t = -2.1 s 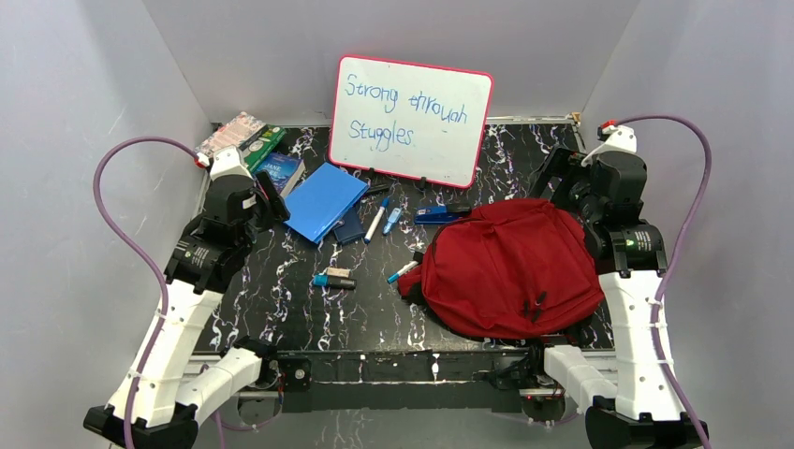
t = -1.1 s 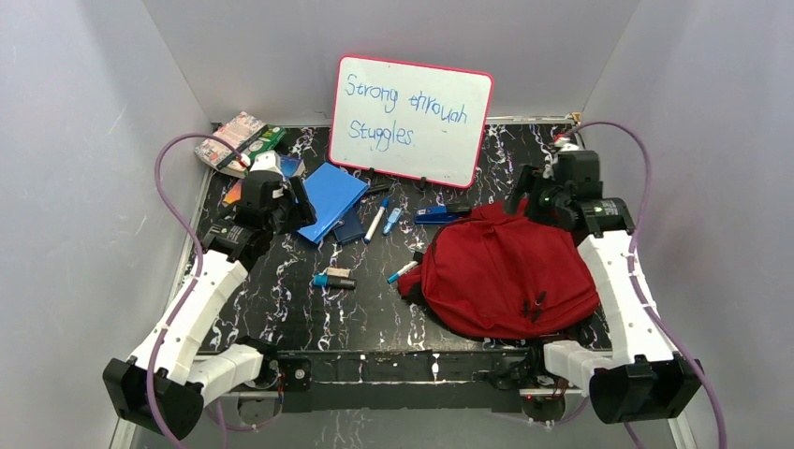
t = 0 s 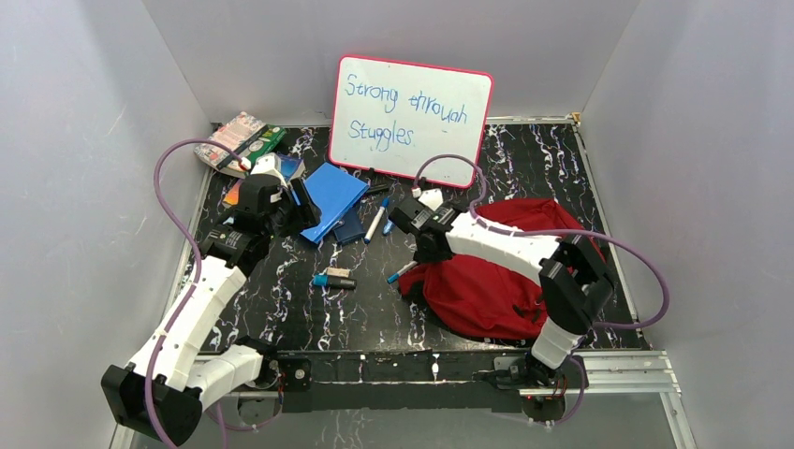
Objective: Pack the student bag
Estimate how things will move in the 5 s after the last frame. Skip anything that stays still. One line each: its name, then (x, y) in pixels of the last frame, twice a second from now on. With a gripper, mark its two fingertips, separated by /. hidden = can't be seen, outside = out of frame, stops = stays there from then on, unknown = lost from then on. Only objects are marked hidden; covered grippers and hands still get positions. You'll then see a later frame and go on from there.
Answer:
red backpack: (510, 268) (511, 258) (502, 236) (499, 226) (500, 225) (500, 221) (508, 228) (502, 222) (485, 203) (476, 201) (471, 198)
robot's left gripper: (295, 217)/(317, 210) (293, 216)/(316, 209) (312, 203)/(334, 198) (370, 179)/(390, 188) (425, 195)/(443, 215) (438, 212)/(453, 232) (453, 222)/(454, 223) (465, 198)/(467, 200) (452, 180)/(453, 181) (451, 186)/(452, 188) (462, 163)/(463, 165)
robot's right gripper: (434, 257)/(440, 256) (467, 218)/(467, 218) (495, 187)/(495, 187) (503, 165)/(503, 165) (520, 164)/(520, 164) (529, 164)/(529, 164) (540, 175)/(540, 176) (573, 212)/(584, 222) (509, 203)/(542, 202) (463, 219)/(490, 204) (455, 243)/(475, 230)

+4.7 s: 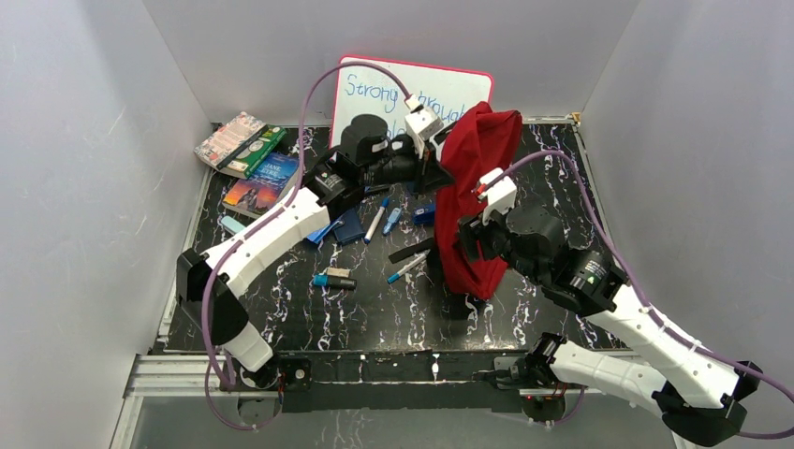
red backpack: (474, 201) (469, 196) (463, 193) (458, 196) (457, 199) (457, 200) (457, 201) stops
robot's right gripper: (458, 230)/(482, 216) (453, 250)/(471, 238) (451, 258)/(467, 245) (438, 265)/(452, 244) (434, 254)/(443, 240) (431, 250)/(438, 239) (426, 248)/(432, 238) (425, 244)/(429, 237) (429, 240)/(429, 240) (444, 225)/(444, 225) (458, 194)/(458, 194)

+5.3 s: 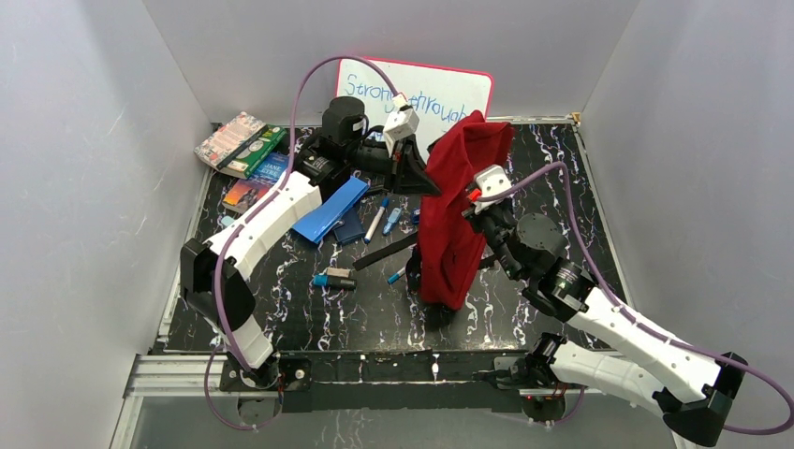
red backpack: (455, 208) (459, 207) (462, 206) (465, 205) (466, 210) (466, 216) (466, 221) (466, 221) (471, 213) (479, 199) (488, 190)
robot's left gripper: (443, 191)/(443, 193) (435, 170)/(442, 193) (414, 160)/(433, 185) (435, 160)/(452, 186) (433, 158)/(459, 182) (413, 146)/(449, 155) (419, 150)/(447, 153) (401, 163)/(430, 155) (411, 180)/(438, 169) (454, 154)/(456, 154) (494, 124)/(495, 125)
robot's right gripper: (467, 180)/(467, 180) (469, 181)/(469, 181) (457, 171)/(457, 171) (485, 158)/(485, 158) (503, 160)/(503, 160) (500, 184)/(500, 184) (494, 195)/(494, 195) (488, 196)/(488, 196) (485, 198)/(485, 198) (476, 204)/(476, 204) (444, 202)/(444, 202)

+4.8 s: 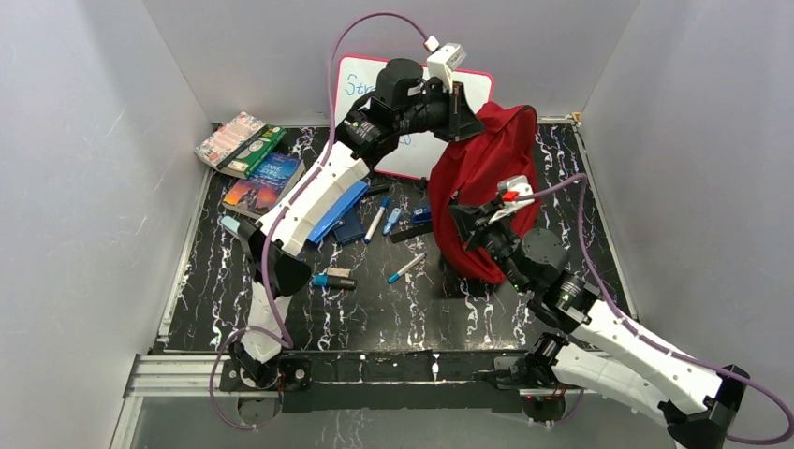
red backpack: (485, 190) (492, 190) (484, 222) (486, 220) (487, 218) (488, 217) (488, 217) (488, 217) (488, 218) stops
robot's left gripper: (484, 126)/(485, 127) (510, 133)/(511, 135) (505, 162)/(512, 172) (487, 155)/(506, 181) (428, 183)/(446, 220) (443, 211)/(460, 244) (448, 217)/(454, 229) (450, 220)/(451, 222) (449, 217)/(450, 219) (437, 220)/(439, 222) (423, 210)/(438, 231)
robot's right gripper: (451, 204)/(451, 204) (429, 191)/(429, 191) (436, 205)/(436, 205) (459, 219)/(459, 219) (463, 221)/(463, 221) (464, 223)/(464, 223) (466, 223)/(466, 223) (473, 220)/(473, 220) (506, 203)/(506, 203) (539, 205)/(539, 205) (534, 204)/(534, 204)

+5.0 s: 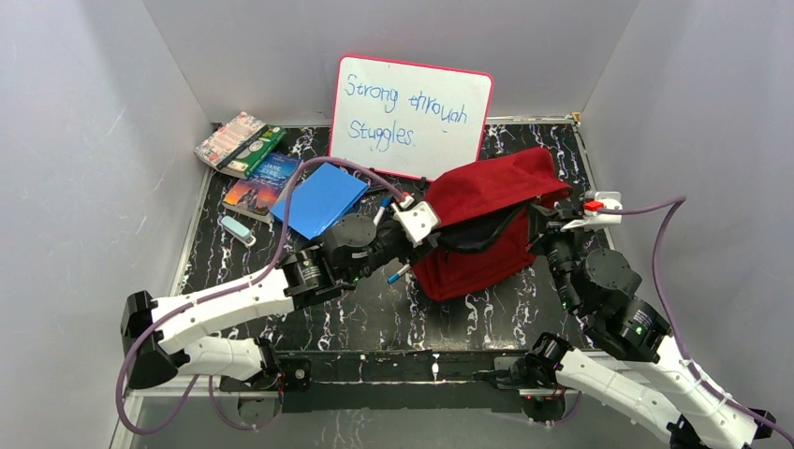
red backpack: (486, 223) (485, 228) (485, 228) (484, 228) (483, 228) (477, 227) (472, 225) (470, 223) (435, 213) stops
robot's left gripper: (424, 208)/(440, 230) (455, 177)/(471, 201) (488, 171)/(490, 174) (489, 168)/(490, 171) (476, 155)/(477, 157) (459, 147)/(461, 148) (449, 141)/(451, 143) (443, 138)/(445, 140) (424, 120)/(426, 121) stops
robot's right gripper: (530, 203)/(530, 203) (486, 203)/(486, 203) (491, 202)/(491, 202) (543, 208)/(543, 208) (549, 234)/(549, 234) (537, 248)/(537, 248) (529, 256)/(529, 256) (532, 261)/(532, 261) (541, 259)/(548, 263) (492, 232)/(505, 244) (450, 245)/(456, 252)

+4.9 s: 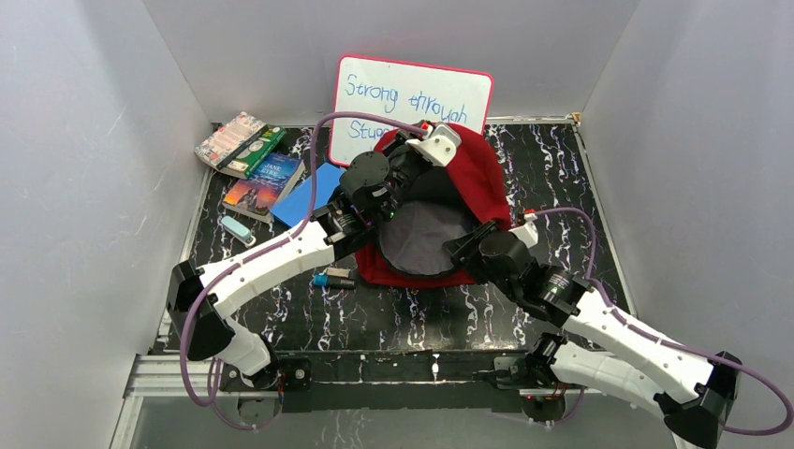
red backpack: (435, 213) (467, 208) (484, 208) (474, 236) (476, 224) (477, 230) (468, 249) (462, 263) stops
robot's left gripper: (424, 121)/(426, 122) (427, 97)/(429, 99) (422, 94)/(424, 95) (415, 141)/(417, 142) (409, 153)/(411, 154) (412, 172)/(414, 173) (400, 168)/(422, 176) (429, 196)/(443, 213) (454, 212)/(463, 229) (466, 218)/(471, 230) (469, 232)/(470, 233)
robot's right gripper: (447, 244)/(457, 255) (493, 229)/(493, 229) (535, 220)/(535, 220) (513, 213)/(513, 213) (515, 185)/(515, 185) (500, 180)/(500, 180) (479, 220)/(479, 220) (477, 211)/(477, 211) (475, 213)/(475, 213) (474, 213)/(474, 213) (495, 208)/(507, 213)

